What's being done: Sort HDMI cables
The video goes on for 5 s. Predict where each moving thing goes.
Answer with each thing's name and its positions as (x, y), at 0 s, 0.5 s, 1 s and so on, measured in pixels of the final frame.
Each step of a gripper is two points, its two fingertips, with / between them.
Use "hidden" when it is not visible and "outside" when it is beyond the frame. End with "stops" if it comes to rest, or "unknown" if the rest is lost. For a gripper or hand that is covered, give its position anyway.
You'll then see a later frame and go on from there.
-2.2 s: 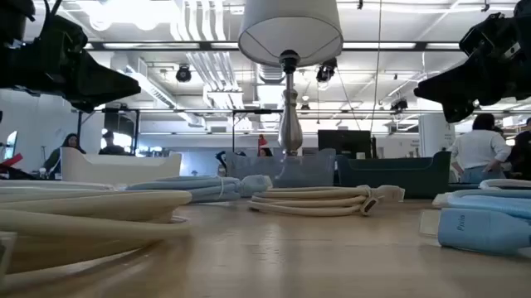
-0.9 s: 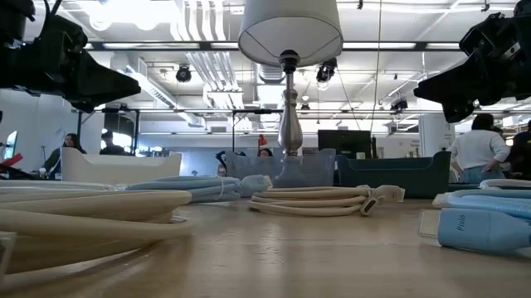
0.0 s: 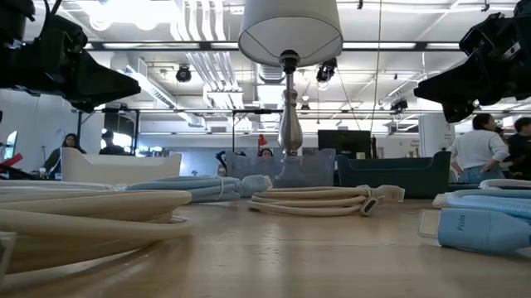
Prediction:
robot's right gripper: (418, 89)/(415, 93) (418, 88)/(415, 93) (418, 89)/(415, 93) (418, 89)/(415, 93) (418, 89)/(415, 93) (418, 89)/(415, 93) (418, 89)/(415, 93) (418, 89)/(415, 93) (418, 88)/(415, 93) (418, 88)/(415, 92) (414, 67)/(410, 70)

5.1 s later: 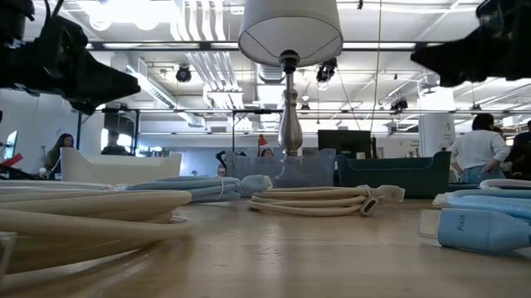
white coiled HDMI cable: (56, 190) (56, 190) (56, 190) (56, 190) (56, 190) (71, 186) (108, 142) (132, 107) (118, 133) (120, 152) (120, 164)
robot's left gripper: (137, 97)/(136, 91) (137, 101)/(138, 95) (141, 96)/(141, 89) (133, 113)/(130, 104) (71, 181)/(68, 178) (64, 207)/(59, 206) (113, 135)/(112, 135) (136, 112)/(136, 113) (129, 151)/(130, 153) (129, 165)/(130, 167) (132, 159)/(135, 167)
robot's right gripper: (414, 52)/(411, 55) (410, 38)/(410, 42) (397, 61)/(398, 69) (387, 62)/(389, 74) (382, 77)/(382, 88) (381, 84)/(381, 95) stops

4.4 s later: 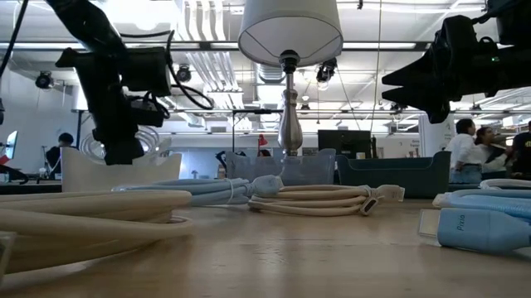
white coiled HDMI cable: (120, 149) (120, 162) (119, 172) stops
white coiled HDMI cable: (504, 192) (504, 192) (504, 192) (504, 192) (504, 192) (504, 191) (504, 190) (504, 190) (441, 154) (369, 112) (328, 84)
beige coiled HDMI cable: (319, 200) (319, 200) (319, 200) (319, 200) (319, 200) (319, 200) (319, 200) (319, 200) (305, 199) (290, 198) (290, 198)
light blue coiled HDMI cable: (195, 193) (195, 193) (195, 193) (195, 193) (195, 193) (195, 193) (195, 193) (195, 193) (177, 194) (159, 195) (159, 195)
robot's left gripper: (128, 166)/(129, 167) (132, 161)/(135, 168) (151, 140)/(155, 147) (167, 125)/(172, 131) (162, 132)/(168, 138) (167, 131)/(172, 137) (167, 131)/(173, 137) (168, 131)/(173, 137) (192, 130)/(198, 132) (243, 91)/(247, 79) (275, 75)/(276, 56)
robot's right gripper: (381, 83)/(381, 96) (381, 83)/(381, 96) (370, 64)/(370, 78) (432, 115)/(433, 131) outside outside outside outside (519, 204)/(517, 204) (353, 106)/(353, 105) (321, 95)/(322, 94)

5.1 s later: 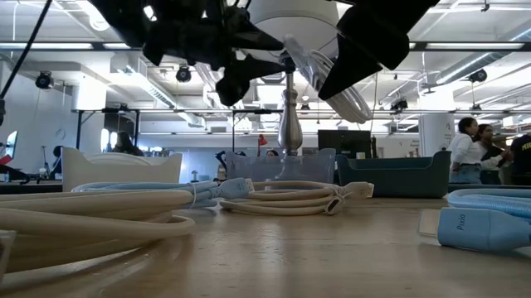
white coiled HDMI cable: (330, 83) (323, 83) (324, 83) (336, 82) (278, 100) (168, 90) (144, 116) (143, 118) (132, 130) (121, 144) (118, 148)
robot's left gripper: (283, 69)/(283, 49) (296, 68)/(296, 48) (297, 65)/(296, 50) (292, 71)/(292, 70) (246, 79)/(246, 78) (150, 67)/(150, 66) (119, 93)/(119, 93) (121, 96)/(121, 96) (108, 111)/(108, 110) (111, 112)/(111, 112) (106, 110)/(109, 113)
robot's right gripper: (321, 96)/(322, 95) (319, 98)/(319, 97) (317, 98)/(318, 96) (317, 98)/(318, 95) (306, 66)/(308, 66) stops

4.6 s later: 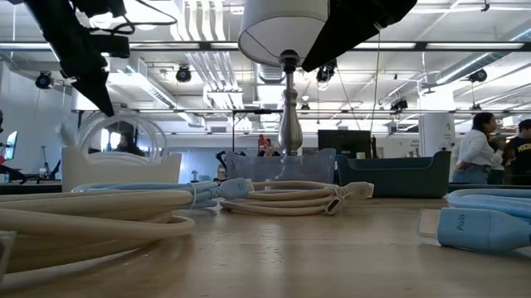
white coiled HDMI cable: (119, 147) (118, 148) (118, 150) (118, 152) (118, 156) stops
beige coiled HDMI cable: (290, 198) (290, 198) (290, 198) (290, 198) (290, 198) (290, 198) (290, 198) (290, 198) (290, 198) (295, 195) (314, 182)
robot's left gripper: (110, 111)/(111, 112) (104, 110)/(107, 113) (105, 122)/(107, 126) (116, 109)/(118, 114) (125, 111)/(126, 111) (117, 126)/(117, 126) (159, 104)/(159, 103) (189, 99)/(189, 98) (197, 108)/(197, 104) stops
robot's right gripper: (306, 68)/(307, 67) (306, 68)/(307, 67) (306, 68)/(308, 68) (306, 68)/(308, 68) (306, 68)/(308, 68) (306, 68)/(308, 68) (306, 71)/(309, 73) (293, 122)/(295, 127) (293, 194)/(294, 192) (295, 225)/(296, 223) (294, 176)/(294, 176)

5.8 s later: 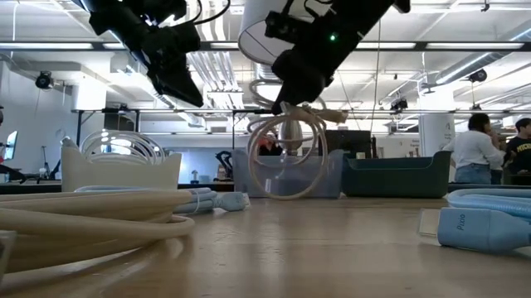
beige coiled HDMI cable: (290, 138) (288, 90) (286, 116) (285, 141) (284, 160) (284, 165) stops
robot's right gripper: (275, 112)/(275, 111) (276, 62)/(276, 62) (277, 103)/(277, 103) (269, 153)/(270, 151) (265, 152)/(271, 146) (276, 127)/(283, 122) (285, 166)/(285, 166) (284, 165)/(284, 165) (283, 144)/(283, 144) (337, 96)/(337, 96) (444, 112)/(444, 112)

